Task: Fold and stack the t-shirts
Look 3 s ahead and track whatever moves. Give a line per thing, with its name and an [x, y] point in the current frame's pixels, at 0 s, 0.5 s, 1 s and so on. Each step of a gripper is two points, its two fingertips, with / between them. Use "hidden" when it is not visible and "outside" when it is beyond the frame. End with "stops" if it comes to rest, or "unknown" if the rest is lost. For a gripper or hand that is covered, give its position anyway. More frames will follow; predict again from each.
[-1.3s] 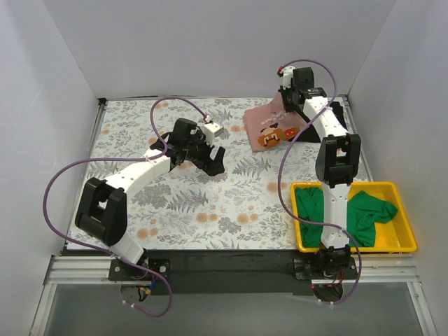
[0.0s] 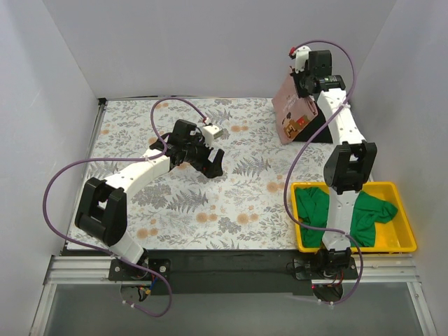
pink printed t-shirt: [294, 111] [300, 110] [306, 109] [311, 109] [321, 117] stops
robot's left gripper: [213, 171]/[230, 169] [213, 173]/[229, 170] [212, 174]/[229, 172] [213, 174]/[229, 172] [212, 173]/[229, 171] [197, 144]/[211, 133] [170, 156]/[183, 141]
robot's right gripper: [300, 88]/[300, 88] [311, 82]/[311, 82] [320, 89]/[321, 89] [322, 88]/[322, 88] [330, 92]/[351, 86] [333, 78]/[358, 69] [271, 156]/[288, 145]

